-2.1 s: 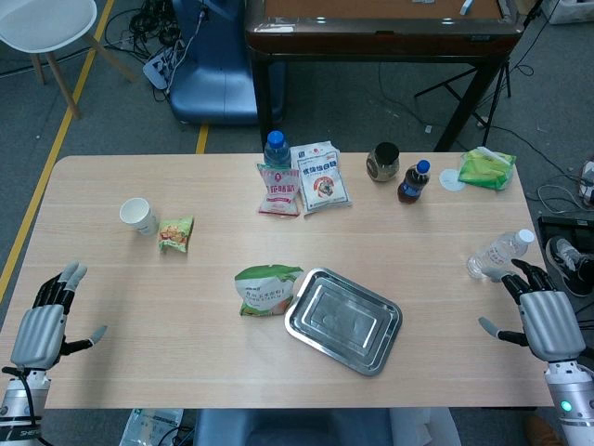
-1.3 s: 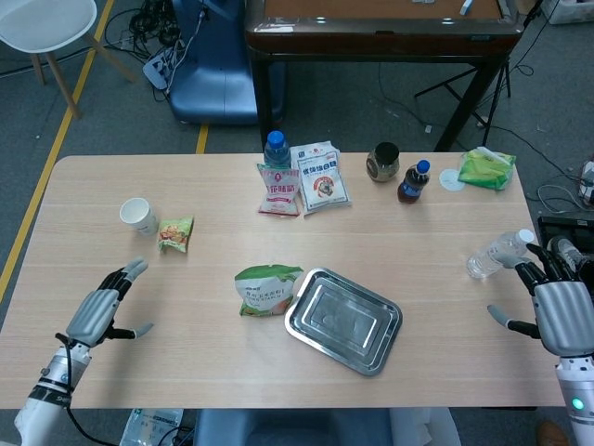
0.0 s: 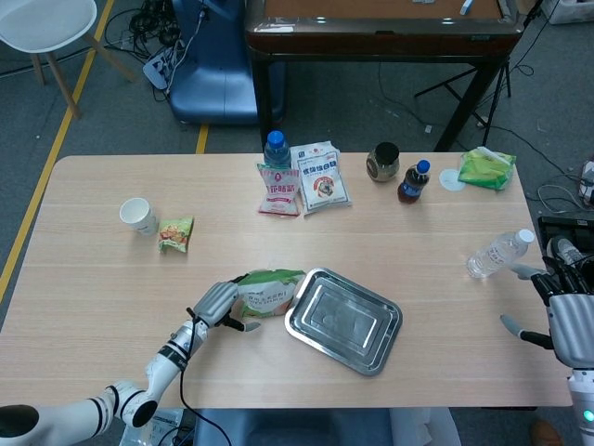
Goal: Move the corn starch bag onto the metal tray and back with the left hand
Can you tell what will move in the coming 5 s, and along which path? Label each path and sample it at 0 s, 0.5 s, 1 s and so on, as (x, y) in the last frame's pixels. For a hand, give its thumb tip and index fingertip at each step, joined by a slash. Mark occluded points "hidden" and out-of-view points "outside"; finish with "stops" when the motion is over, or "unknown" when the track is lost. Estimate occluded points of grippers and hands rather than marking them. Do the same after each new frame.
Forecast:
green and white corn starch bag: (268, 293) (272, 294) (272, 294) (269, 291) (264, 287) (267, 291) (284, 308) (295, 320) (288, 323) (282, 321) (283, 316)
left robot hand: (260, 324)/(263, 273) (266, 321)/(274, 273) (267, 320)/(273, 278) (265, 315)/(268, 283) (256, 307)/(263, 280) (255, 305)/(269, 282) (274, 315)/(288, 295) (287, 322)/(300, 303) (285, 327)/(297, 303) (282, 327)/(292, 303) (282, 321)/(292, 296)
right robot hand: (501, 316)/(510, 266) (503, 316)/(512, 266) (504, 316)/(513, 267) (505, 315)/(514, 266) (502, 314)/(511, 264) (499, 314)/(507, 264) (500, 314)/(507, 264) (503, 315)/(512, 266) (507, 316)/(518, 267) stops

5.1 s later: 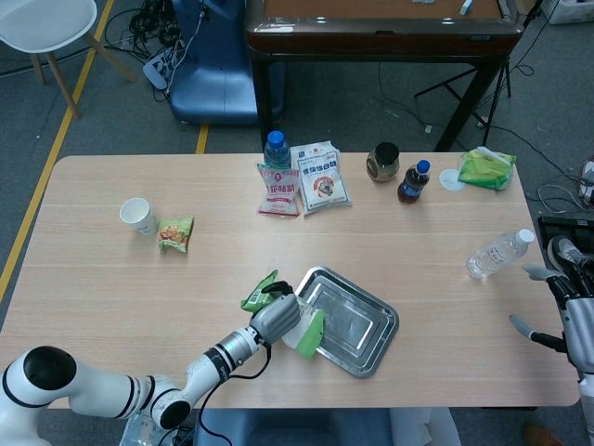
green and white corn starch bag: (283, 315) (276, 305) (272, 318) (271, 311) (271, 304) (265, 290) (264, 289) (273, 291) (275, 288) (274, 283) (273, 283)
left robot hand: (282, 320)/(292, 295) (273, 311)/(284, 288) (270, 322)/(279, 298) (268, 316)/(278, 292) (265, 311)/(276, 290) (256, 303)/(267, 282) (254, 305)/(265, 280) (263, 312)/(271, 284) (265, 310)/(272, 282) stops

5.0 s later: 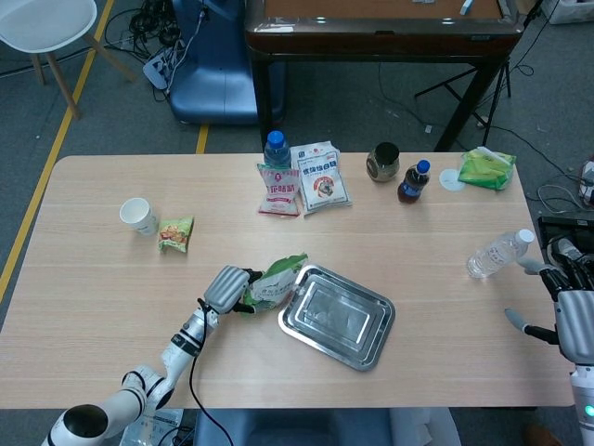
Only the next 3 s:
green and white corn starch bag: (273, 283) (269, 287) (269, 297) stops
left robot hand: (265, 307)/(271, 279) (263, 312)/(268, 278) (262, 314)/(274, 271) (259, 315)/(270, 271) (243, 309)/(253, 267) (198, 299)/(204, 254) (132, 286)/(127, 240)
right robot hand: (506, 309)/(517, 261) (504, 308)/(515, 261) (504, 308)/(515, 261) (502, 308)/(513, 261) (500, 308)/(511, 260) (496, 307)/(507, 260) (488, 307)/(495, 258)

